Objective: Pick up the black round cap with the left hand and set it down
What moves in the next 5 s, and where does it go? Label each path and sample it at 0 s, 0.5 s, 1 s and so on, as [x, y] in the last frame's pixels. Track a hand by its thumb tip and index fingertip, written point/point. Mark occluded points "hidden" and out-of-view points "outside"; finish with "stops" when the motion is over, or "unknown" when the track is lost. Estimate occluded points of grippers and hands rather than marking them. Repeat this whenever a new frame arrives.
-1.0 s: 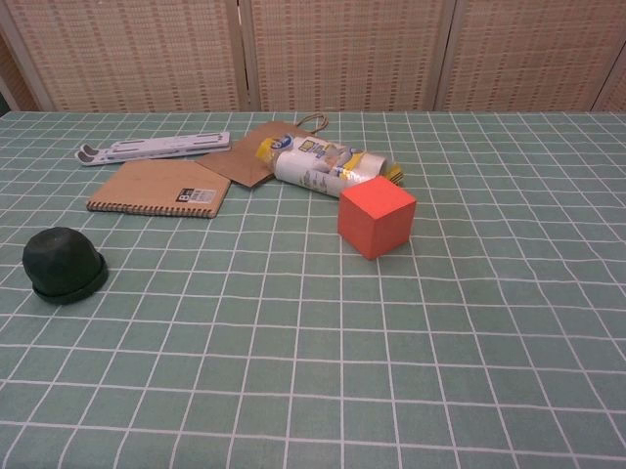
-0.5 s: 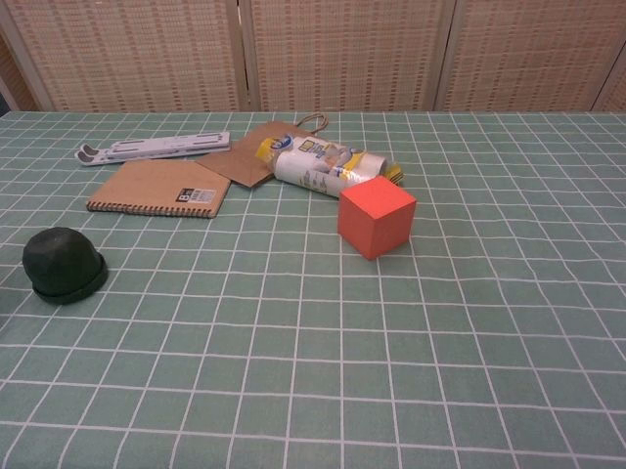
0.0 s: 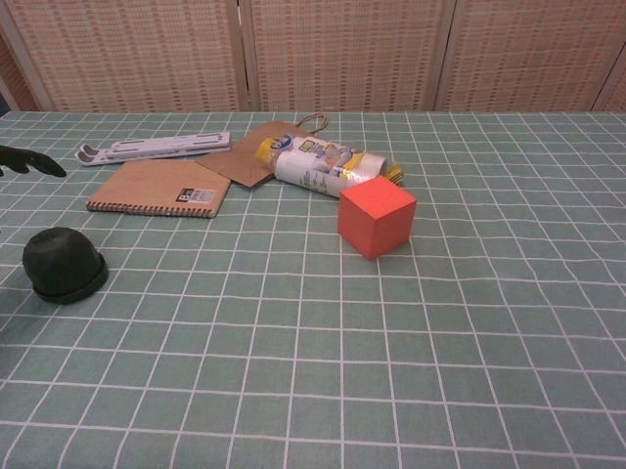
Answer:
black round cap: [62, 262] [62, 262] [62, 262] [62, 262] [61, 262] [58, 262] [57, 244] [67, 191] [81, 118] [47, 185] hidden
black round tray: [70, 278] [70, 278] [70, 278] [70, 278] [70, 278] [66, 278] [68, 260] [88, 203] [117, 122] [69, 196] hidden
left robot hand: [0, 232]/[66, 175] [34, 255]/[102, 204] [43, 277]/[112, 229] [46, 288]/[109, 241] [47, 292]/[103, 248] [44, 291]/[96, 252] [43, 271]/[96, 233] [58, 211]/[103, 174] [85, 127]/[105, 88] [34, 203]/[87, 168] outside

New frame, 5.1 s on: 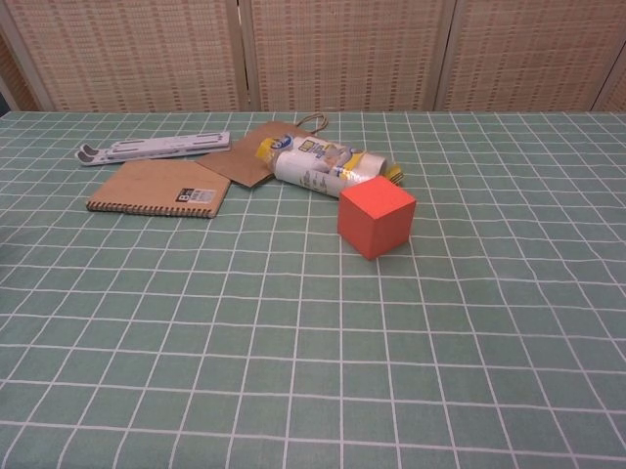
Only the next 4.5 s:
black round cap: hidden [16, 246] [30, 253] [30, 259] [31, 255] [24, 244] [12, 230] hidden [1, 255] [1, 260]
black round tray: hidden [23, 256] [40, 267] stops
left robot hand: outside [6, 268]/[38, 230] [13, 278]/[74, 235] [12, 286]/[78, 235] [7, 276]/[72, 226] [7, 265]/[67, 216] [0, 256]/[44, 214] outside [0, 273]/[9, 227] [0, 272]/[13, 221]

